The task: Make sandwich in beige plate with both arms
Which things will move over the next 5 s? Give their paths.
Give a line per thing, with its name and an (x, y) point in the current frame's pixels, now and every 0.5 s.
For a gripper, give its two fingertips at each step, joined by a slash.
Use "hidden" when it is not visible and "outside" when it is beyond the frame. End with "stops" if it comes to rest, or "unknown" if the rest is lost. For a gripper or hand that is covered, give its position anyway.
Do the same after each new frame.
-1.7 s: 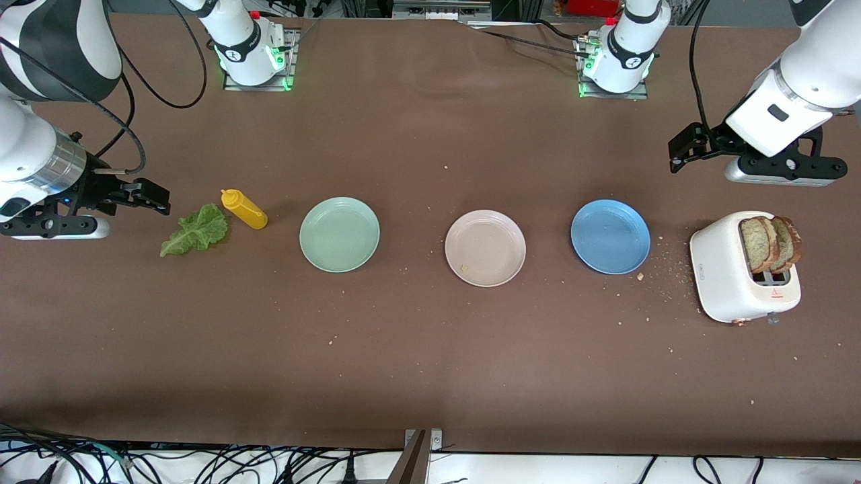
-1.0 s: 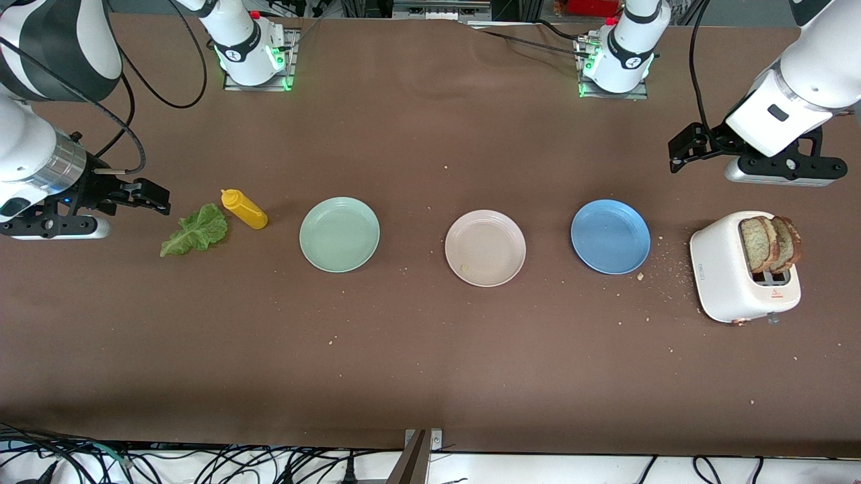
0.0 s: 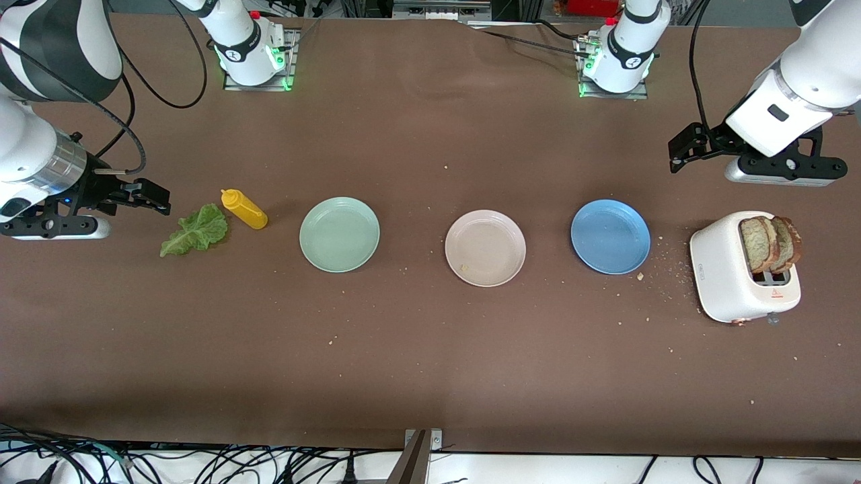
bread slice: (756, 245) (756, 245) (756, 245) (756, 245) (756, 245) (756, 245) (756, 245) (756, 244) (765, 235) (765, 226) (661, 229)
robot's left gripper: (674, 167)/(728, 171) (674, 167)/(728, 171) (676, 168)/(729, 171) (686, 182)/(737, 182) (744, 205)/(797, 202) (756, 239)/(802, 236) (744, 253)/(787, 250) (755, 242)/(772, 241) (764, 236)/(769, 236) (789, 211)/(794, 210) (669, 205)/(673, 206)

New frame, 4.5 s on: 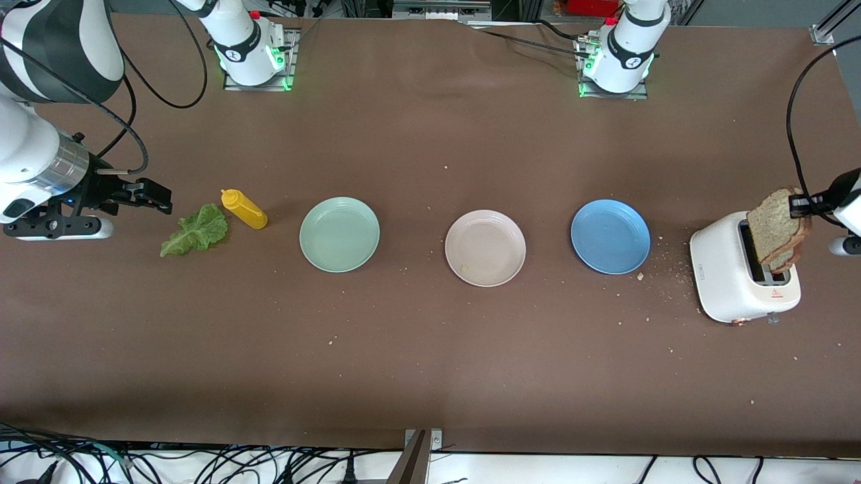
bread slice: (774, 226) (669, 229) (565, 233) (495, 239) (482, 243) (479, 247) stops
yellow mustard bottle: (243, 208) (243, 208) (243, 208) (243, 208) (243, 208) (243, 208) (244, 209) (245, 213) (245, 217) (248, 225) (255, 246)
robot's left gripper: (792, 212)/(796, 212) (682, 206)/(686, 207) (563, 218)/(565, 218) (512, 237)/(513, 237) (498, 240)/(500, 241) (487, 244)/(500, 248) (508, 237)/(534, 251) (551, 229)/(582, 247) (610, 216)/(651, 235) (668, 195)/(722, 210) (705, 195)/(761, 201)
robot's right gripper: (118, 211)/(167, 210) (116, 211)/(165, 205) (102, 222)/(144, 201) (140, 230)/(164, 196) (172, 230)/(182, 192) (195, 233)/(199, 197) (226, 226)/(223, 190) (240, 226)/(237, 191) (250, 223)/(247, 197) (253, 232)/(251, 219) (256, 247)/(255, 242)

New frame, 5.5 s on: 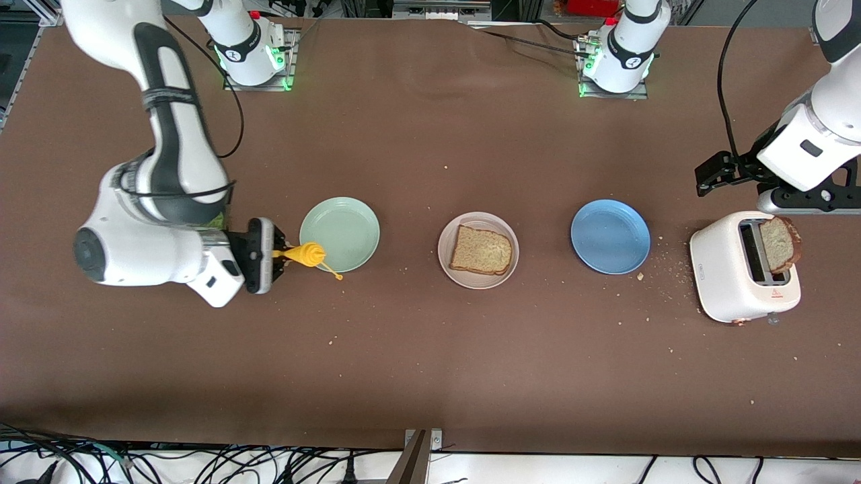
yellow mustard bottle: (305, 254) (340, 247) (375, 240) (393, 237) (399, 238) (405, 239) (373, 242) (312, 247) (251, 251) (250, 239) (250, 226)
robot's right gripper: (295, 256)/(295, 250) (331, 261)/(332, 255) (376, 241)/(376, 236) (393, 235)/(394, 231) (405, 229)/(406, 225) (406, 234)/(407, 231) (382, 250)/(383, 245) (314, 260)/(317, 254) (246, 249)/(248, 243) (238, 232)/(237, 226) (253, 221)/(252, 216)

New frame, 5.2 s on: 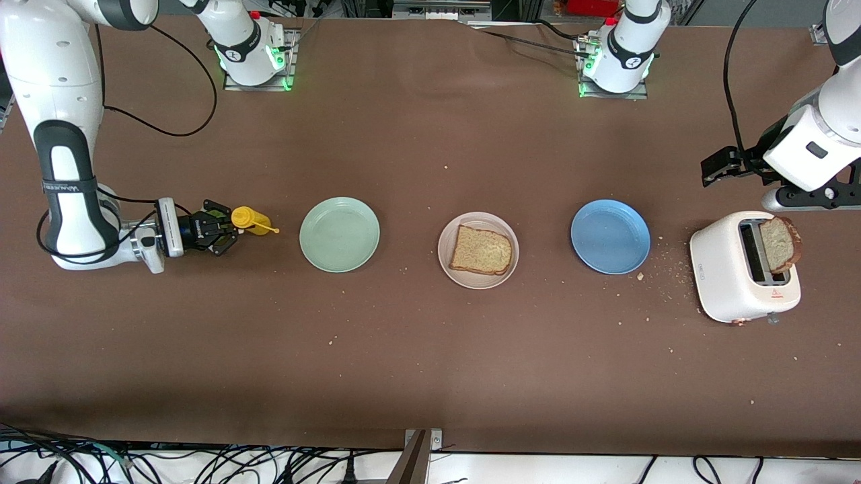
robot's right gripper: (255, 222)/(254, 217) (262, 224)/(261, 218) (256, 238)/(250, 209) (185, 251)/(182, 214) (93, 246)/(106, 210) (63, 228)/(103, 204) (118, 240)/(157, 223) (153, 238)/(188, 224) (173, 231)/(208, 232) stops

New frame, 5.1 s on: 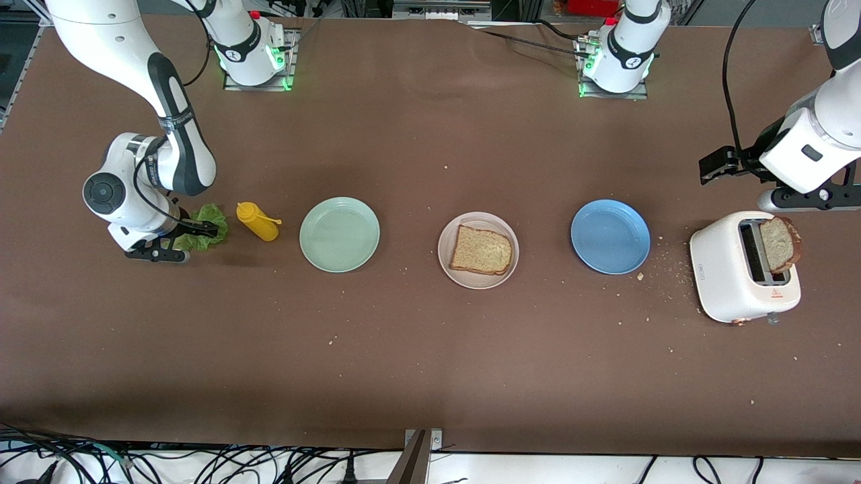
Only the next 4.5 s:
green lettuce leaf: (198, 230) (195, 229) (191, 236) (189, 229) (187, 218) (274, 202) (391, 210) (443, 212) (466, 228) (473, 242)
robot's right gripper: (180, 230)/(210, 233) (192, 232)/(198, 233) (192, 238)/(194, 238) (171, 236)/(173, 236) (168, 221)/(170, 221) (268, 199)/(271, 200) (386, 212)/(388, 213) (436, 206)/(437, 207) (476, 229)/(478, 229) (467, 240)/(468, 241)

